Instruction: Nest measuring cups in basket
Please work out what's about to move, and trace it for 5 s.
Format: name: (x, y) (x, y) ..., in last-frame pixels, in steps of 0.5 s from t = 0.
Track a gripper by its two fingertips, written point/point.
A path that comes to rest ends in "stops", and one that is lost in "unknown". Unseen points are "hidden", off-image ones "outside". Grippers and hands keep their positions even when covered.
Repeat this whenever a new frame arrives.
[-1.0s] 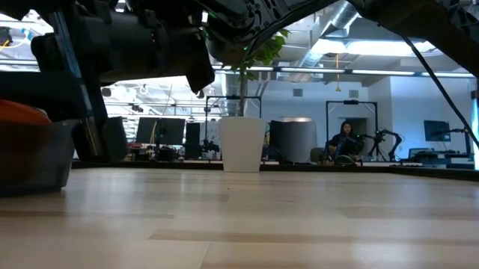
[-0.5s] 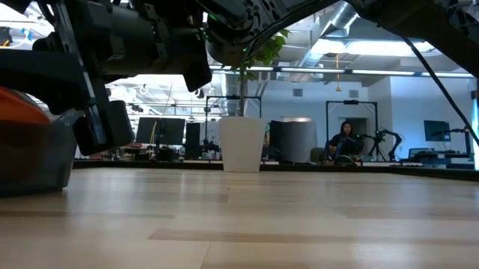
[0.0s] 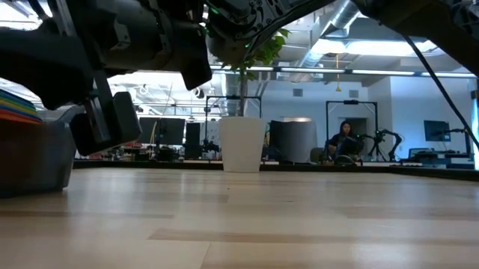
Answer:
robot's left gripper: (124, 17)/(112, 0) (122, 14)/outside (121, 9)/outside outside (124, 1)/outside (128, 14)/(128, 14) (126, 41)/(126, 41) (134, 60)/(134, 60) (130, 68)/(130, 68) (130, 88)/(130, 88) (123, 68)/(123, 68)
robot's right gripper: outside outside outside outside outside (320, 23)/(319, 25) (367, 6)/(366, 6) (401, 19)/(401, 19) (397, 33)/(396, 34) (388, 56)/(386, 57) (392, 54)/(391, 55)

